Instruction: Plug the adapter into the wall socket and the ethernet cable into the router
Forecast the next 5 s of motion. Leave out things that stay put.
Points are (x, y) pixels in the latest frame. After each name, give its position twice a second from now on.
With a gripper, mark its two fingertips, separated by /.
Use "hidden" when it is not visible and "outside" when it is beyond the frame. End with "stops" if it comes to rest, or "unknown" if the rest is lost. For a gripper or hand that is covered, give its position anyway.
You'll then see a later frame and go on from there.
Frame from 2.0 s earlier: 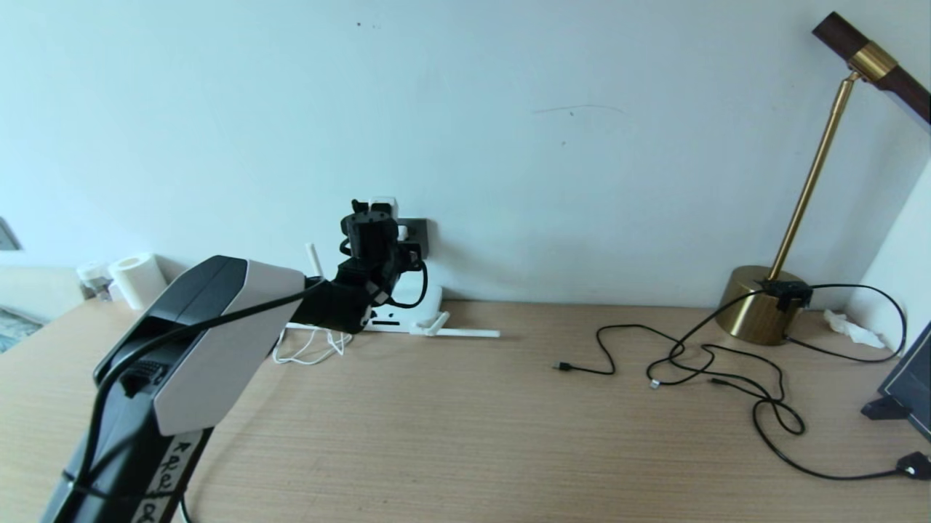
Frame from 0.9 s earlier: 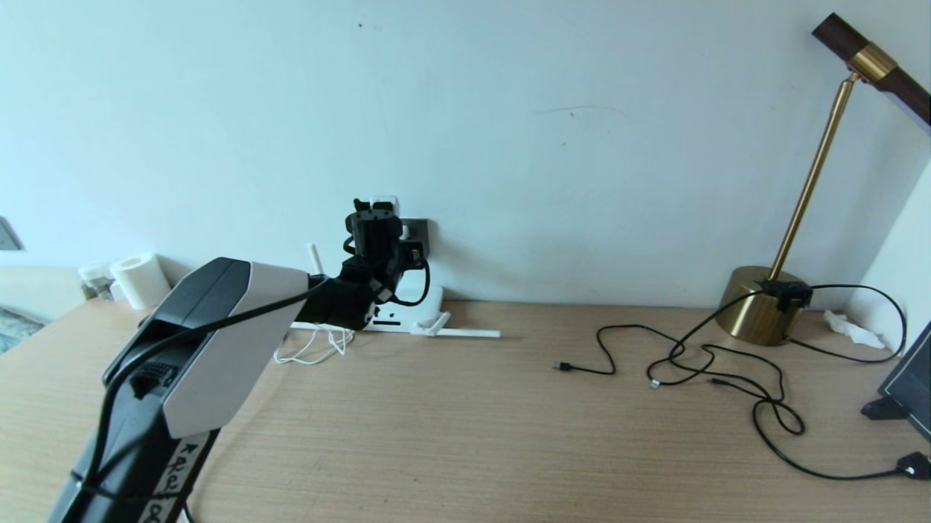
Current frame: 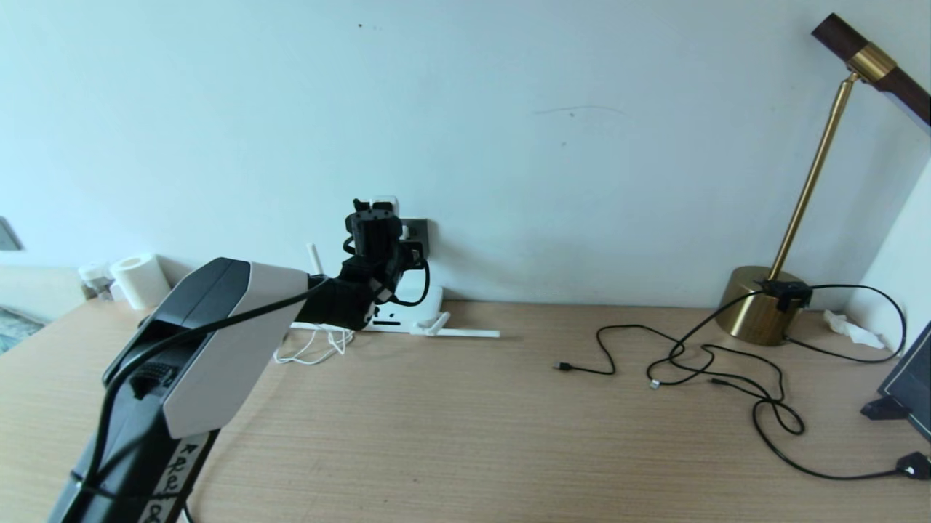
robot's left gripper: (402, 233)/(416, 234) (402, 234)/(415, 234) (395, 234)/(425, 234) (388, 234)/(432, 234) (385, 244)/(434, 244) (372, 259)/(405, 261) (341, 267)/(343, 268) outside outside (324, 501)/outside (333, 496)/outside

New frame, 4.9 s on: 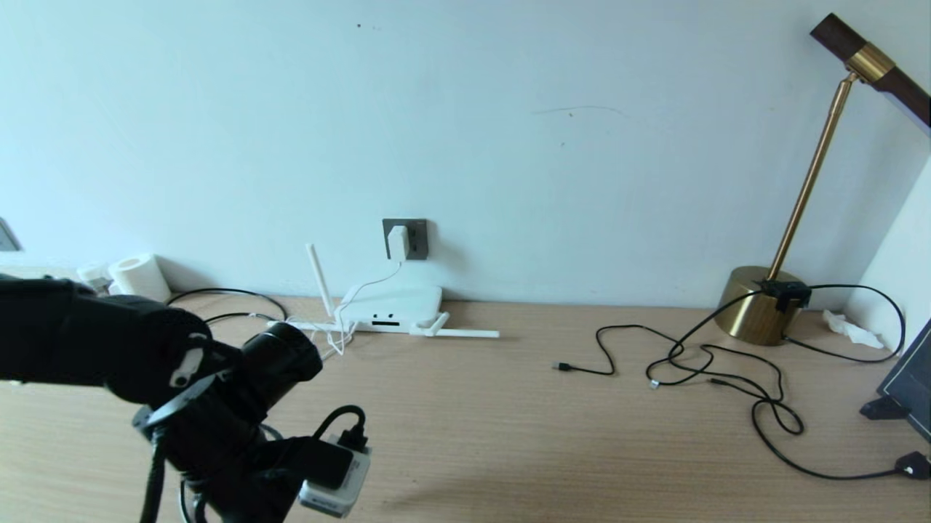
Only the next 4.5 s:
black ethernet cable: (217, 372) (217, 372) (217, 372) (217, 372) (217, 372) (217, 372) (224, 378) (253, 352) (264, 330) (271, 325)
robot's left gripper: (332, 494)/outside (329, 514)/outside (341, 509)/outside (334, 518)/outside outside outside outside (403, 356)/(402, 358) (452, 228)/(453, 230) (493, 236)/(494, 238)
robot's right gripper: outside outside outside outside outside outside outside outside outside (860, 341)/(873, 350)

